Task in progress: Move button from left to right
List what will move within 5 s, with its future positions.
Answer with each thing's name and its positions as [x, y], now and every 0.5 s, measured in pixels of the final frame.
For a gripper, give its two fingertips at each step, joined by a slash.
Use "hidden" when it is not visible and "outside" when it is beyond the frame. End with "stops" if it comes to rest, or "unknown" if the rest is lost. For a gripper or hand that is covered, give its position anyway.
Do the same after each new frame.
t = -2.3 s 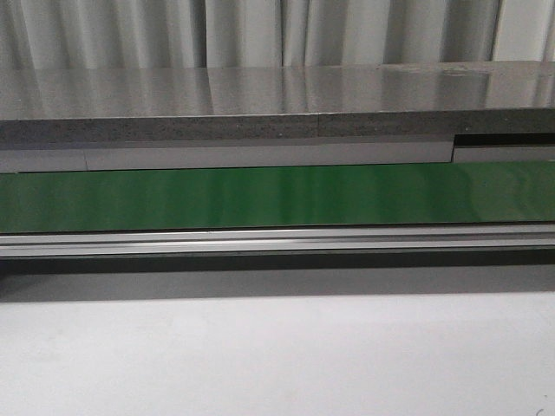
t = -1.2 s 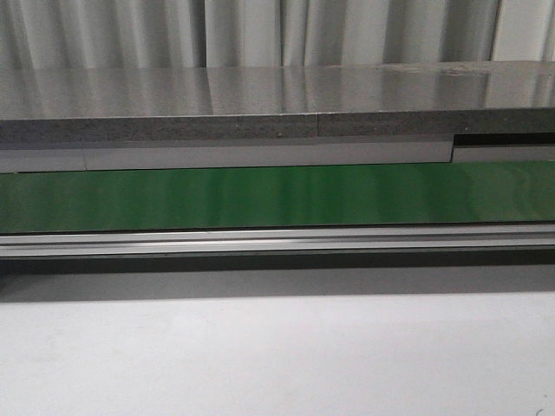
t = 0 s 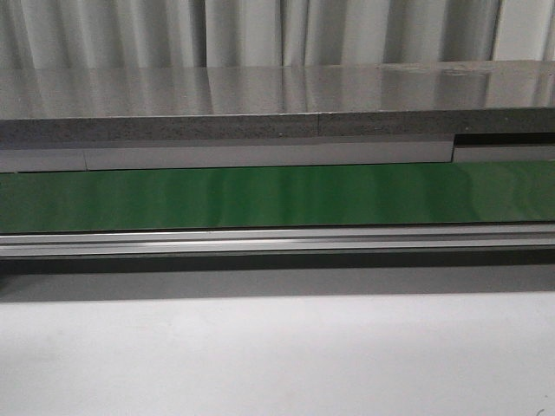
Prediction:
robot's left gripper: outside outside outside outside outside outside outside outside outside outside outside/[1, 193]

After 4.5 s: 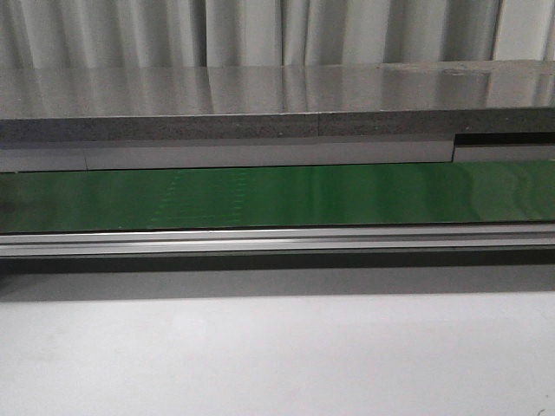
black push button with yellow cap: hidden [0, 184] [5, 184] [29, 185] [54, 185] [81, 184] [112, 183] [143, 182] [176, 181] [206, 181] [234, 180]
robot's left gripper: outside outside/[1, 193] outside outside outside stops

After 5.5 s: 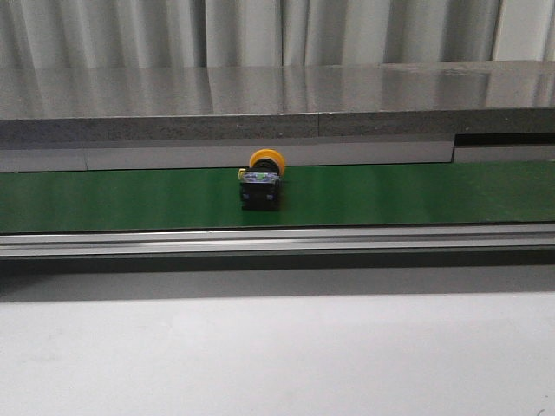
black push button with yellow cap: [262, 179] [293, 179] [327, 178] [360, 177] [393, 176] [406, 172] hidden hidden hidden hidden hidden
robot's right gripper: outside outside [479, 82]/[552, 89] [364, 152]/[423, 153] [360, 202]/[415, 197] [372, 203]/[408, 198] [449, 124]/[488, 121] outside outside outside outside

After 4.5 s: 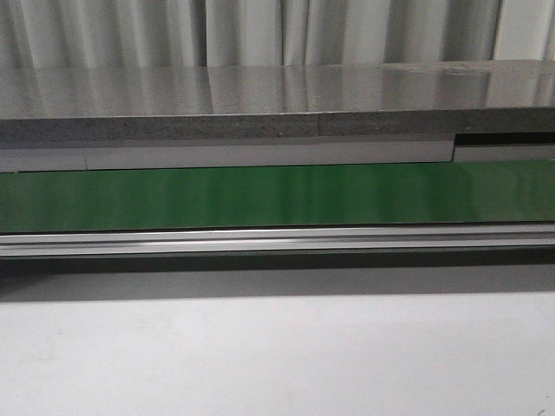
robot's right gripper: outside outside outside outside outside outside [522, 14]/outside outside outside stops

